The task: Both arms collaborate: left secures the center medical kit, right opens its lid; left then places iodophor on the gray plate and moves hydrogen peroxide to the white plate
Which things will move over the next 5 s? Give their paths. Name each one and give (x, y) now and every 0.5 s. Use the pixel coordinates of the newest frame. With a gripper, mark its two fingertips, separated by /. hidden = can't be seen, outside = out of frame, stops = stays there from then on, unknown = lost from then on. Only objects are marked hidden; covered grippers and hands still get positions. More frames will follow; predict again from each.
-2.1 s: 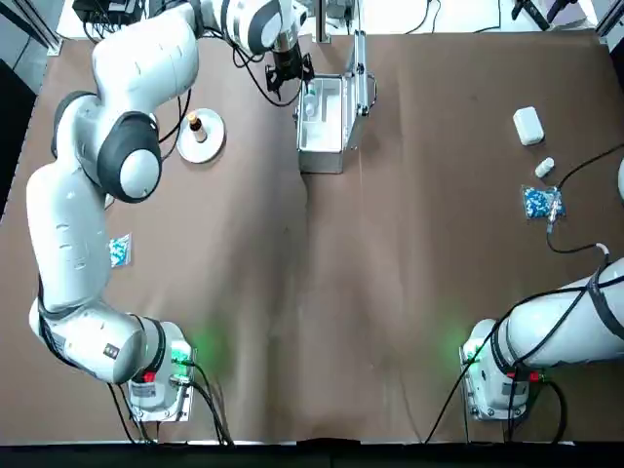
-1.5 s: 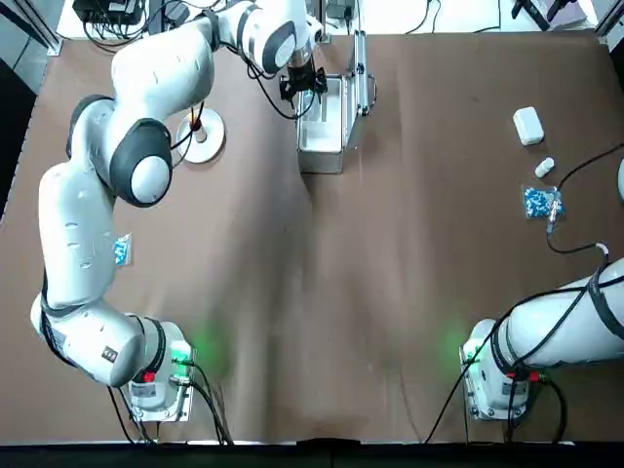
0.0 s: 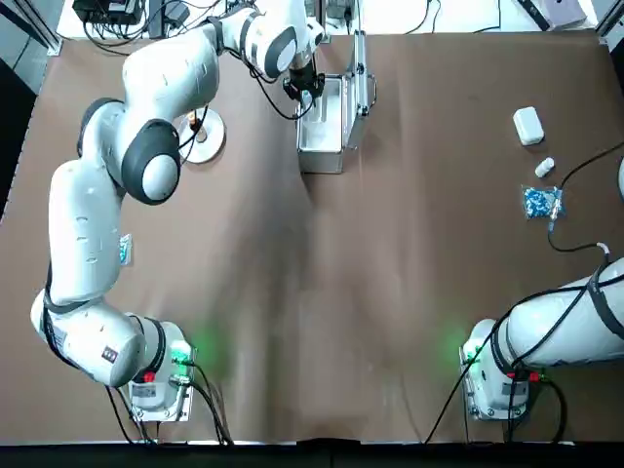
small white bottle with teal band: (310, 101) (310, 101) (310, 101) (310, 101) (310, 101) (310, 101) (310, 100) (309, 93) (303, 68) (277, 57) (251, 45)
left gripper: (301, 103)/(315, 99) (303, 106)/(316, 102) (304, 108)/(316, 104) (304, 109)/(317, 105) (304, 110)/(317, 106) (304, 110)/(316, 106) (305, 108)/(315, 105) (304, 97)/(315, 94) (297, 70)/(309, 66) (270, 58)/(281, 52) (242, 45)/(252, 38)

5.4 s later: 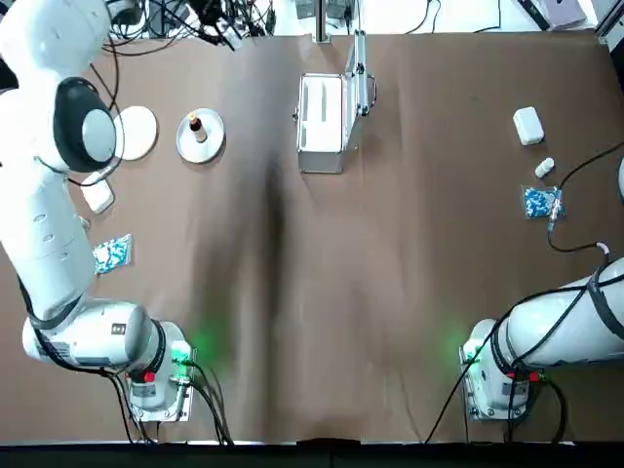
small white bottle with teal band: (230, 36) (202, 38) (175, 40) (154, 49) (148, 69) (143, 88) (137, 106) (133, 117) (132, 124) stops
left gripper: (219, 35)/(229, 26) (193, 37)/(200, 28) (167, 38)/(171, 29) (147, 45)/(150, 36) (142, 65)/(144, 55) (136, 84)/(138, 74) (131, 101)/(133, 90) (127, 112)/(129, 101) (126, 118)/(127, 107) stops

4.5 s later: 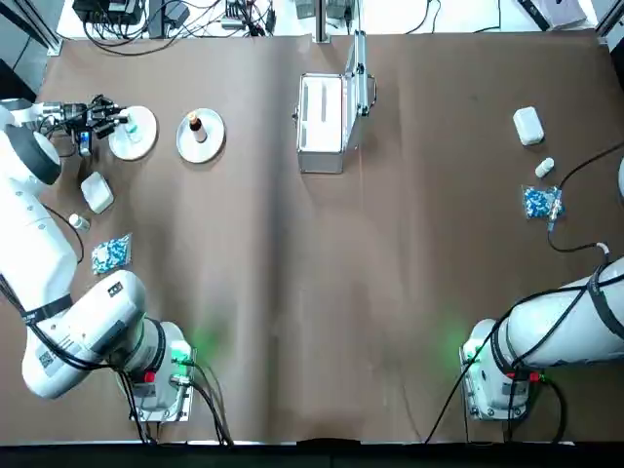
left gripper: (126, 120)/(127, 109) (125, 122)/(125, 107) (120, 117)/(120, 88) (130, 91)/(134, 59) (156, 70)/(168, 40) (167, 41)/(184, 14) outside outside outside outside outside

